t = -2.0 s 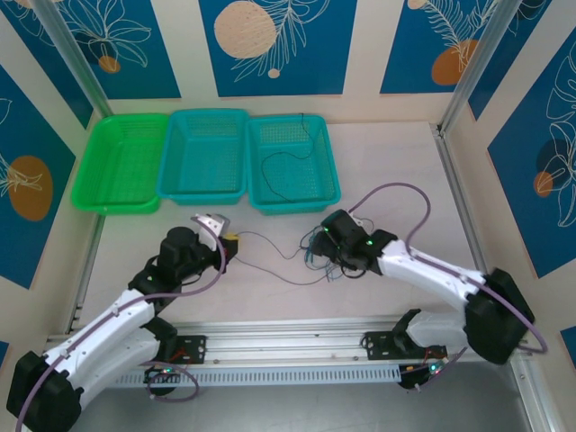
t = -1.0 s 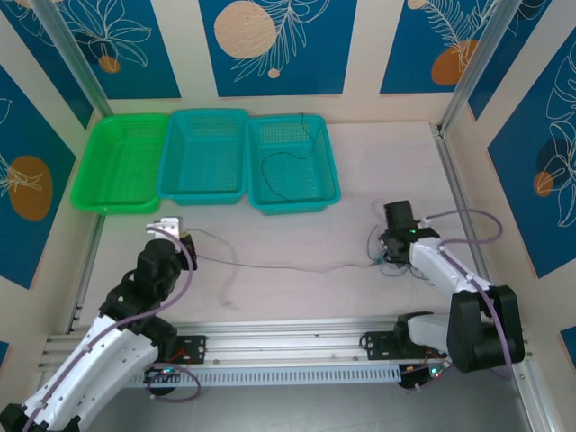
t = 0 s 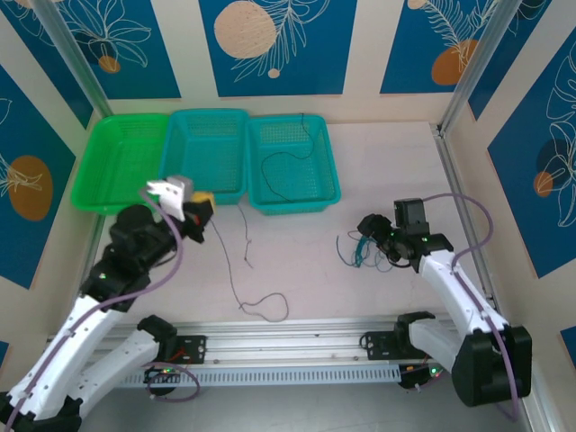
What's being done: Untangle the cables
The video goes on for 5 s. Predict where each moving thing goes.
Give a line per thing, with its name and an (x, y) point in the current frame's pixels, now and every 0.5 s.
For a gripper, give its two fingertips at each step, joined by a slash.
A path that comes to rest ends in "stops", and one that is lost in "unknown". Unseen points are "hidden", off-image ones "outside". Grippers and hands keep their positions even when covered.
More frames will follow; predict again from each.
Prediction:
black cable: (245, 266) (243, 229) (241, 193) (271, 177) (301, 161) (299, 171) (299, 176) stops
robot's left gripper: (212, 196)/(212, 196) (220, 119)/(221, 119) (222, 113)/(222, 113) (198, 141)/(215, 149) (204, 194)/(234, 210) (204, 203)/(233, 219) (208, 204)/(236, 219) (214, 207)/(241, 224) stops
robot's right gripper: (363, 227)/(381, 242) (287, 236)/(306, 223) (230, 212)/(254, 191) (252, 156)/(252, 155) (285, 63)/(286, 63) (269, 133)/(272, 133) (275, 148)/(303, 153) (348, 171)/(369, 182) (338, 185)/(353, 193) (335, 179)/(342, 183) (338, 176)/(339, 176)

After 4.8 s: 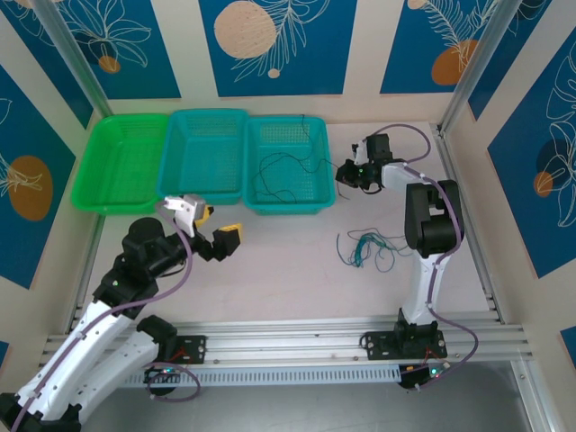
black cable: (298, 175) (295, 176) (295, 176) (295, 176) (298, 175) (276, 171) (277, 177) stops
black cable: (385, 241) (385, 241) (385, 241) (385, 241) (385, 241) (385, 241) (385, 241) (377, 239) (358, 235) (339, 230) (326, 227)
blue cable: (379, 253) (379, 253) (379, 253) (379, 253) (379, 253) (379, 253) (379, 253) (374, 251) (362, 246) (350, 241) (339, 237)
blue cable: (363, 250) (363, 250) (363, 250) (363, 250) (363, 250) (363, 250) (363, 250) (358, 247) (347, 240) (336, 232) (327, 227)
green cable: (367, 248) (367, 248) (367, 248) (367, 248) (367, 248) (367, 248) (367, 248) (363, 245) (351, 236) (340, 228) (332, 221)
robot's left gripper: (214, 209)/(240, 224) (213, 209)/(240, 224) (215, 208)/(242, 223) (216, 208)/(242, 223) (216, 208)/(242, 223) (216, 208)/(242, 223) (235, 214)/(257, 231) (291, 242)/(310, 267) (283, 233)/(307, 257) (269, 225)/(294, 227) (296, 232)/(307, 216)
robot's right gripper: (337, 177)/(338, 177) (341, 182)/(343, 182) (345, 179)/(348, 191) (337, 164)/(336, 184) (340, 165)/(340, 165) (280, 122)/(289, 128) (346, 166)/(368, 180) (369, 234)/(390, 256) (367, 237)/(367, 238) (347, 218)/(348, 218) (331, 214)/(332, 215)

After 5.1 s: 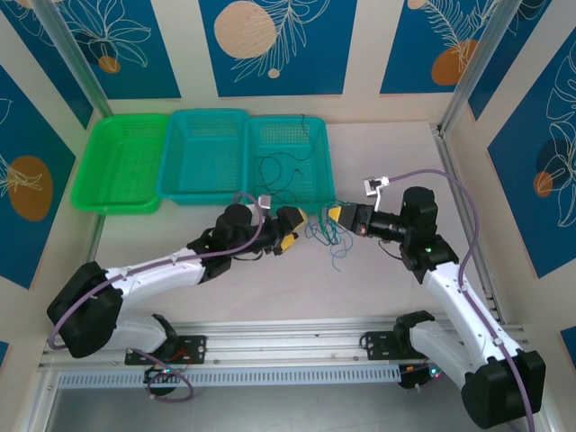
black cable: (324, 226) (324, 223) (322, 223) (330, 222) (301, 230) (234, 234) (238, 245) (236, 131) (313, 117) (292, 158) (282, 173)
blue cable: (337, 237) (334, 235) (333, 234) (365, 233) (396, 248) (421, 248) (382, 246) stops
blue cable: (326, 226) (327, 223) (325, 227) (348, 224) (378, 237) (383, 249) (343, 254) stops
green cable: (330, 220) (328, 218) (328, 217) (356, 222) (374, 237) (387, 253) (356, 260) (356, 262) stops
robot's left gripper: (298, 234)/(307, 218) (308, 237)/(315, 219) (317, 226)/(319, 211) (301, 211)/(301, 211) (237, 219)/(237, 219) (180, 212)/(180, 212) (226, 221)/(226, 221) (238, 111)/(238, 111) (286, 39)/(286, 39) (283, 75)/(283, 75) (266, 121)/(290, 133)
robot's right gripper: (331, 212)/(331, 212) (328, 207)/(329, 207) (328, 205)/(328, 206) (361, 206)/(361, 206) (408, 239)/(409, 240) (442, 246)/(442, 247) (397, 234)/(398, 234) stops

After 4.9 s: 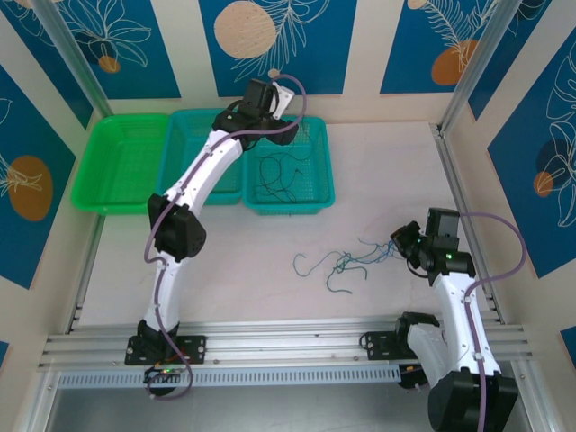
black cable: (283, 173) (281, 175) (274, 183) stops
blue cable: (380, 249) (378, 247) (374, 246) (365, 245) (361, 239) (361, 239) (380, 240) (367, 236) (353, 232) (350, 229) (344, 233)
blue cable: (343, 258) (343, 258) (340, 259) (333, 261) (331, 262) (331, 263) (347, 252) (342, 258) (336, 263) (331, 262) (327, 260)
robot's left gripper: (269, 117)/(290, 128) (260, 110)/(290, 122) (271, 153)/(298, 160) (284, 143)/(310, 168) (267, 239)/(281, 267) (313, 269)/(316, 297) (314, 266)/(314, 266) (251, 231)/(251, 231) (293, 231)/(303, 248) (339, 221)/(344, 246) (344, 224)/(345, 224)
robot's right gripper: (396, 236)/(396, 236) (394, 232)/(394, 233) (386, 230)/(387, 230) (365, 230)/(366, 230) (365, 221)/(365, 222) (365, 222)/(365, 222) (394, 224)/(394, 224) (423, 233)/(424, 234) (361, 217)/(361, 218) (350, 213)/(351, 214) (357, 213)/(376, 231)

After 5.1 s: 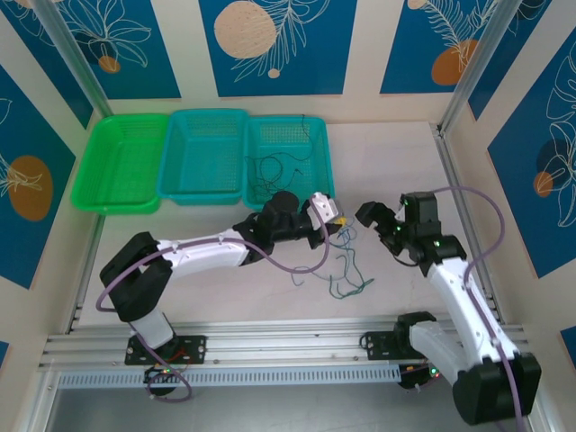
blue cable: (343, 234) (345, 212) (356, 180) (276, 163) (215, 151) (223, 158) stops
blue cable: (326, 259) (325, 257) (323, 257) (323, 257) (323, 257) (323, 257) (323, 257) (323, 257) (323, 257) (323, 257) (333, 241)
green cable: (347, 264) (344, 261) (342, 257) stops
robot's left gripper: (345, 219)/(345, 220) (349, 195)/(350, 195) (346, 181)/(347, 182) (265, 135)/(265, 135) (204, 122)/(208, 122) (193, 136)/(216, 133) (243, 204)/(258, 228) (237, 230)/(251, 257) (236, 231)/(249, 259) (235, 231)/(249, 259) (231, 229)/(246, 257)
robot's right gripper: (360, 213)/(380, 233) (347, 244)/(367, 257) (346, 217)/(364, 215) (365, 213)/(366, 213) (362, 225)/(364, 225) (351, 232)/(357, 234) (342, 230)/(351, 234) (343, 236)/(357, 244) (347, 225)/(360, 232) (353, 237)/(357, 239) (374, 212)/(375, 212)

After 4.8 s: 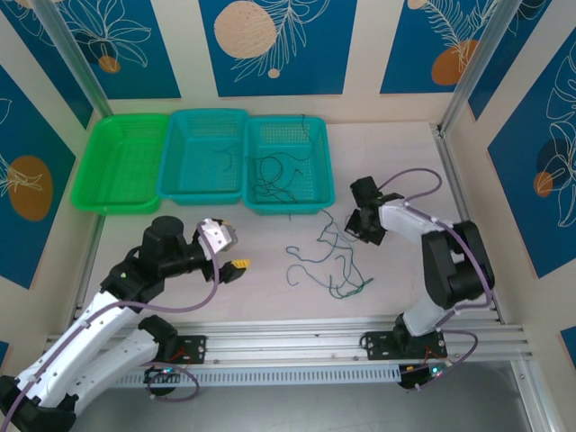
blue cable: (325, 257) (346, 216) (358, 152) (345, 77) (308, 66) (270, 108) (231, 149) (216, 169) stops
green cable: (335, 257) (344, 255) (352, 256) (356, 257) stops
robot's left gripper: (234, 231)/(248, 259) (227, 225)/(244, 253) (231, 226)/(247, 255) (229, 225)/(247, 258) (206, 211)/(234, 240) (171, 200)/(207, 218) (168, 200)/(204, 217) (167, 200)/(204, 215) (192, 203)/(222, 225) (235, 226)/(249, 260) (234, 234)/(248, 268)
robot's right gripper: (360, 234)/(361, 234) (385, 171)/(386, 171) (381, 107)/(381, 108) (378, 34)/(378, 34) outside (229, 9)/(230, 9) (209, 92)/(210, 92) (210, 148)/(233, 146) (281, 117)/(312, 120) (352, 224)/(377, 240) (347, 239)/(362, 250)

